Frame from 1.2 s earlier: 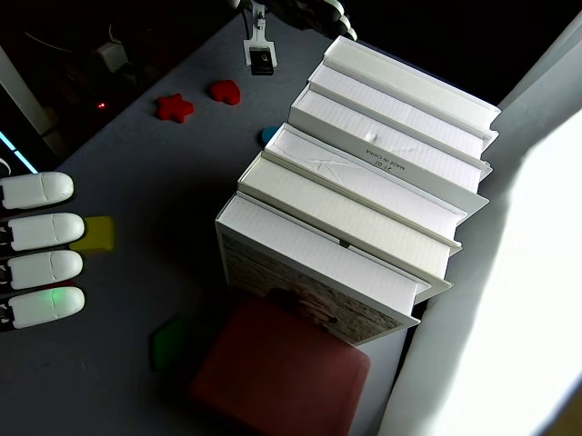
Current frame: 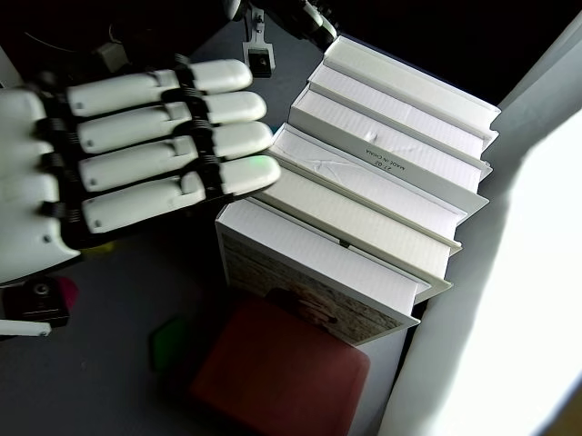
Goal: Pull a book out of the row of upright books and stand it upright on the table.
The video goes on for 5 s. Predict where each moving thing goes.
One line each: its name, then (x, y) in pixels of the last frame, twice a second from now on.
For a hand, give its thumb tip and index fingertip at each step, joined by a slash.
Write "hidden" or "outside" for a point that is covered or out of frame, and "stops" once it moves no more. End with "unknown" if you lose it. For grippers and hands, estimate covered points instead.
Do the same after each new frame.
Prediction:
white book with small cover photo: (340, 214) (330, 211) (320, 207) (260, 162) (233, 147) (233, 147) (233, 147) (232, 148) (223, 145) (181, 126) (140, 108)
white book with cream pages: (327, 247) (327, 247) (327, 247) (326, 249) (327, 249) (327, 249) (327, 249) (323, 254) (318, 261) (318, 255) (318, 250)
white book with large portrait cover: (307, 276) (307, 276) (307, 276) (306, 278) (307, 277) (307, 277) (307, 277) (303, 284) (299, 291) (300, 286) (302, 280)
left hand: (127, 218)/(279, 169) (150, 184)/(303, 139) (173, 150)/(326, 110) (67, 140)/(207, 89) (36, 114)/(174, 79) (75, 124)/(164, 67) (129, 143)/(183, 76) (149, 146)/(199, 75) (156, 146)/(200, 78) (118, 112)/(163, 48) (80, 78)/(127, 18)

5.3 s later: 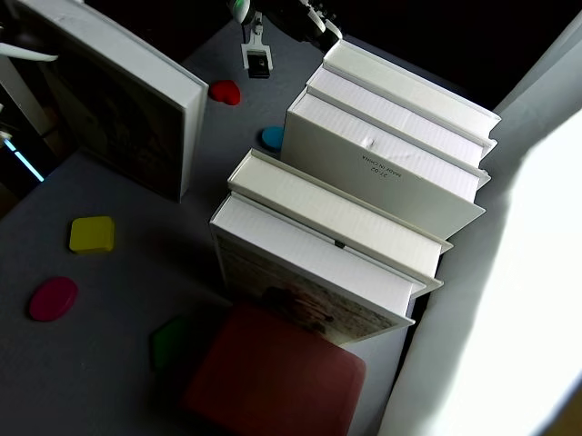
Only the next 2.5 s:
white book with small cover photo: (115, 96) (176, 125) (196, 137) (177, 165) (124, 270) (127, 270)
left hand: (57, 58)/(105, 0) (105, 113)/(186, 60) (107, 130)/(234, 57) (82, 135)/(249, 46) (63, 210)/(203, 173) (5, 304)/(125, 292)
right hand: (241, 23)/(339, 42) (243, 21)/(340, 42) (244, 21)/(341, 41) (243, 21)/(342, 41) (243, 19)/(345, 39) (246, 15)/(356, 41)

